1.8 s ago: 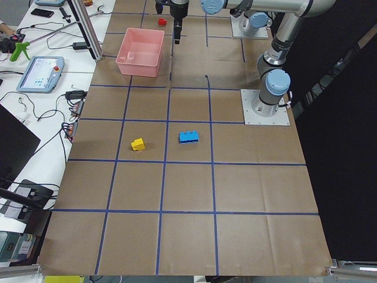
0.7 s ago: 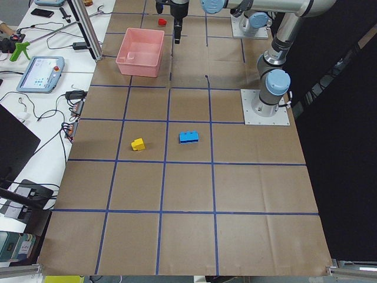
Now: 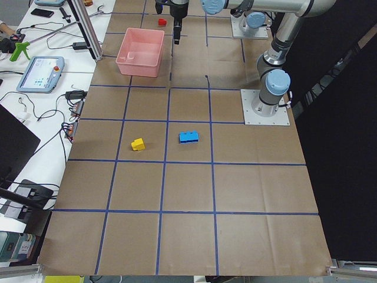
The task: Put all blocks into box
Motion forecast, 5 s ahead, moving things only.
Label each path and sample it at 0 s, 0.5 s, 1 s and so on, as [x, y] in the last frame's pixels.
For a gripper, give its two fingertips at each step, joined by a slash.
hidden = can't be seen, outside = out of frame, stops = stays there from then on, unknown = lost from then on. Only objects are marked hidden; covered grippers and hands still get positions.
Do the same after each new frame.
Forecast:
blue block: [188, 137] [188, 137] [188, 137] [188, 137] [188, 137] [188, 137] [188, 137] [188, 136] [180, 125] [161, 96] [144, 70]
robot's left gripper: [177, 45]/[178, 32] [174, 58]/[173, 44] [175, 91]/[173, 77] [177, 121]/[176, 106] [182, 132]/[182, 118] [187, 140]/[186, 126] [191, 142]/[189, 128] [191, 142]/[190, 131] [186, 135]/[186, 125] [164, 104]/[166, 94] [142, 73]/[147, 65]
robot's right gripper: outside outside outside outside outside outside outside [182, 0]/outside [183, 3]/outside stops

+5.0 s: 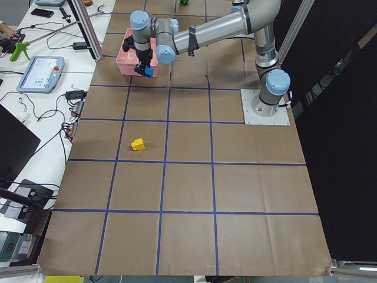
blue block: [144, 71] [144, 65] [143, 61] stops
yellow block: [138, 144] [138, 144] [138, 144] [138, 144] [138, 144] [138, 144] [138, 145] [138, 145] [138, 145] [139, 122] [140, 90]
green block: [184, 1] hidden hidden hidden hidden hidden [142, 23] [141, 34] [140, 44] stops
robot's left gripper: [144, 75]/[148, 67] [140, 61]/[143, 54] [144, 61]/[145, 58] [142, 60]/[145, 52] [140, 71]/[142, 58] [141, 101]/[141, 87] [140, 133]/[140, 117] [137, 147]/[137, 133] [142, 151]/[142, 142] [140, 144]/[140, 139] [137, 106]/[139, 101]
robot's right gripper: [183, 4]/[188, 1] outside outside outside outside [151, 9]/[155, 4] [142, 32]/[145, 27] [141, 41]/[143, 35] [139, 40]/[141, 33] [144, 26]/[147, 18] [151, 7]/outside

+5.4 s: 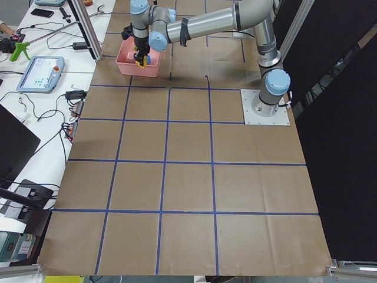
yellow block: [141, 62] [145, 63] [148, 63] stops
red block: hidden hidden hidden hidden hidden [159, 12] [159, 3] [153, 14] [147, 32] [145, 47] [145, 52]
robot's left gripper: [142, 67]/[145, 63] [148, 59]/[151, 56] [145, 61]/[152, 55] [144, 51]/[153, 44] [157, 44]/[165, 36] [177, 43]/[184, 33] [185, 41]/[190, 31] [181, 43]/[183, 32] stops
robot's right gripper: [157, 6]/outside [158, 12]/[161, 5] [160, 21]/[163, 14] [164, 26]/[167, 20] [165, 25]/[166, 22] [162, 16]/[163, 13] [162, 2]/outside [157, 15]/[159, 13] [148, 37]/[150, 34] [142, 43]/[145, 38] [139, 35]/[143, 27]

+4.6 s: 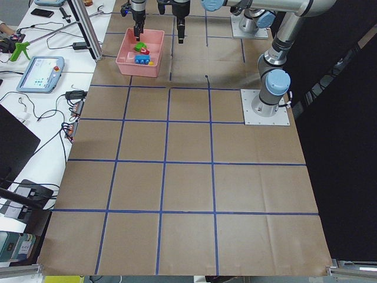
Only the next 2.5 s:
robot's right gripper: [140, 42]/[143, 35] [141, 31]/[145, 23] [152, 11]/[157, 3] outside [173, 0]/outside outside

